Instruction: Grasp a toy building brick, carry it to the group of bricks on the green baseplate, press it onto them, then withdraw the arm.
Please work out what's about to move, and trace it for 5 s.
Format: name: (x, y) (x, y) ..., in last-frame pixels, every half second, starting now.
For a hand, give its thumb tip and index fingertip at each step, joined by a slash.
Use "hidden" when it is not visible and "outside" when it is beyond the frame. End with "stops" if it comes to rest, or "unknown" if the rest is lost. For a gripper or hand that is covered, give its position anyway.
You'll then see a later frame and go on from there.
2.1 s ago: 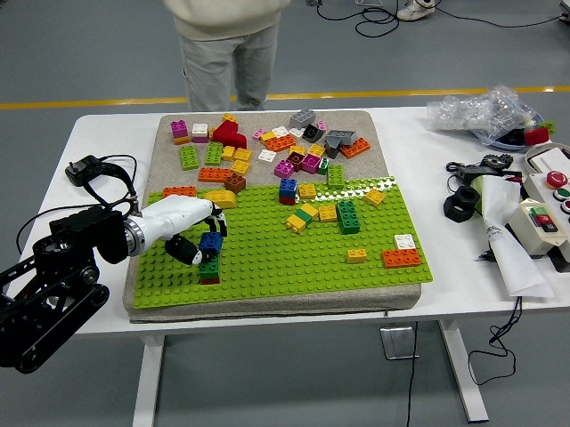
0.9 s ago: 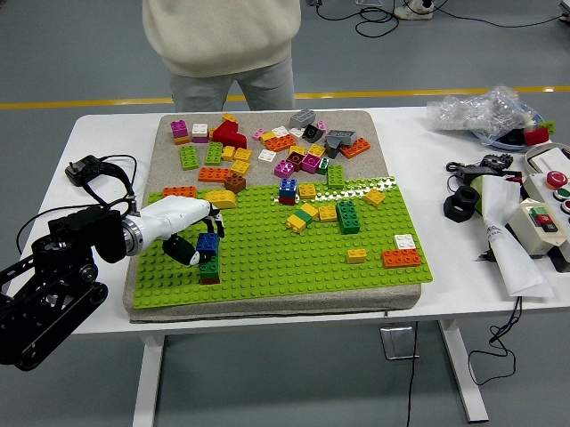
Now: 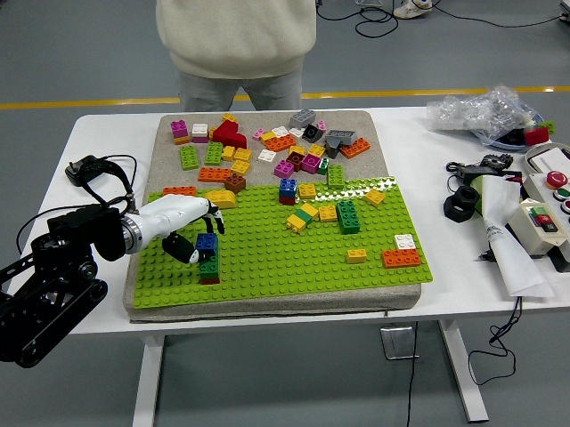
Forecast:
white and black robot hand: (211, 254)/(210, 232) (212, 254)/(211, 232) (213, 254)/(213, 233) (213, 254)/(214, 233) (215, 254)/(215, 232) (220, 254)/(222, 228) (222, 241)/(225, 206) (214, 260)/(208, 226) (211, 269)/(206, 237) (213, 271)/(206, 239) (215, 274)/(209, 241)

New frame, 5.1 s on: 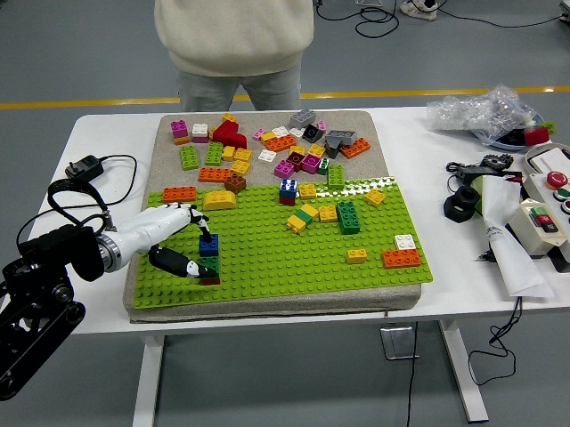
white and black robot hand: (216, 274)/(209, 241) (217, 275)/(211, 242) (215, 276)/(209, 244) (216, 250)/(208, 216) (216, 213)/(208, 174) (206, 206)/(197, 149) (174, 157)/(158, 103) (171, 141)/(154, 90) (133, 95)/(112, 52) (65, 43)/(50, 27) (50, 43)/(35, 28)

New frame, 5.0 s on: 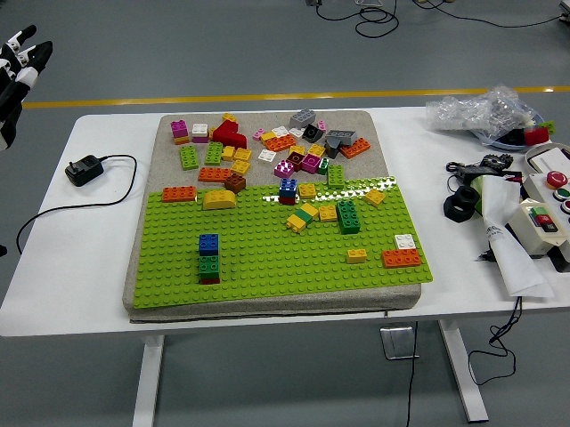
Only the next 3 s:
white and black robot hand: (50, 43)/(35, 28) (42, 53)/(25, 38) (42, 66)/(25, 50) (53, 59)/(35, 41) (58, 57)/(39, 39) (62, 58)/(48, 39) (73, 68)/(48, 35)

